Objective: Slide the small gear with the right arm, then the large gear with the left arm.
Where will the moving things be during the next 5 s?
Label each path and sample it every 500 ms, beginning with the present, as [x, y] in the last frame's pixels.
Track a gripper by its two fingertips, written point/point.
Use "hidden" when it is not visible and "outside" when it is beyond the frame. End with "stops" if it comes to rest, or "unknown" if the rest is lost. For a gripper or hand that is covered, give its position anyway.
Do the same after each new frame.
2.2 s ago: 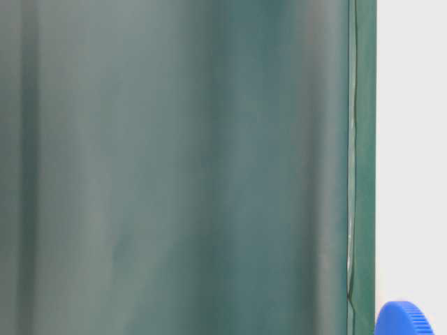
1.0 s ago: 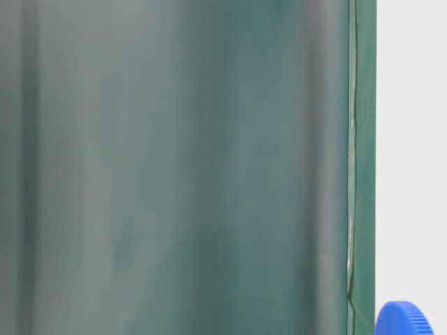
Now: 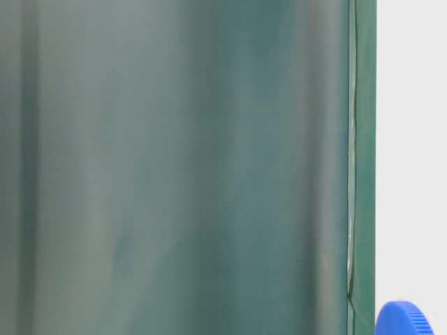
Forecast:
small blue gear: hidden hidden hidden hidden hidden [415, 42] [418, 232] [420, 282] [420, 284] [420, 248] [419, 155]
right gripper: outside outside outside outside outside [393, 43]/[394, 39] [394, 239]/[396, 234] [393, 289]/[396, 285] [393, 292]/[396, 288] [394, 254]/[397, 250] [395, 159]/[398, 155]

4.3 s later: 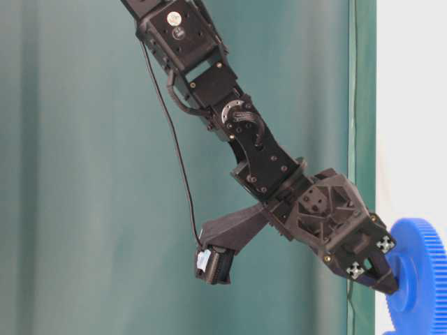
small blue gear: [420, 284] [419, 192] [419, 99] [418, 7] [417, 0] [414, 0] hidden hidden hidden hidden hidden
right gripper: [393, 292]/[396, 288] [395, 196]/[397, 192] [396, 101]/[399, 97] [398, 6]/[400, 2] outside outside outside outside [307, 1]/[310, 0] [289, 23]/[294, 20] [272, 40]/[279, 36]

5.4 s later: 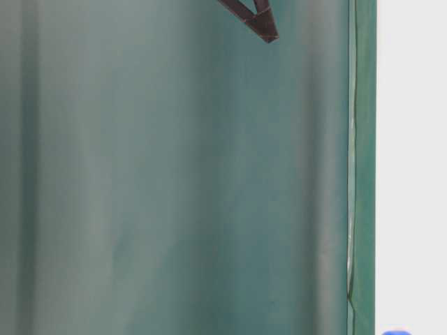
large blue gear: [404, 334] [404, 334] [404, 334] [404, 334] [404, 334] [403, 334] [405, 288] [409, 177] [413, 66] [413, 39] [413, 31]
right gripper: [270, 42]/[277, 38] [263, 47]/[270, 43] [264, 47]/[271, 43] [266, 48]/[273, 44] [274, 44]/[282, 40] [256, 52]/[264, 48] [245, 57]/[254, 53] outside outside outside outside
left gripper: outside outside outside outside outside outside [381, 288]/[383, 290] [385, 175]/[387, 178] [388, 61]/[390, 65] [389, 33]/[391, 37] [390, 24]/[392, 28]

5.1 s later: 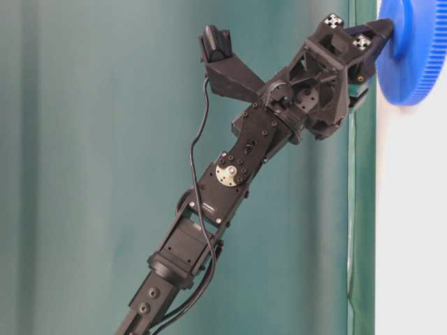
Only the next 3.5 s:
large blue gear: [413, 30] [415, 103] [407, 254] [410, 324] hidden hidden hidden hidden
left gripper: [390, 22]/[392, 27] [389, 101]/[391, 105] [383, 248]/[385, 253] [386, 320]/[388, 326] outside outside outside outside

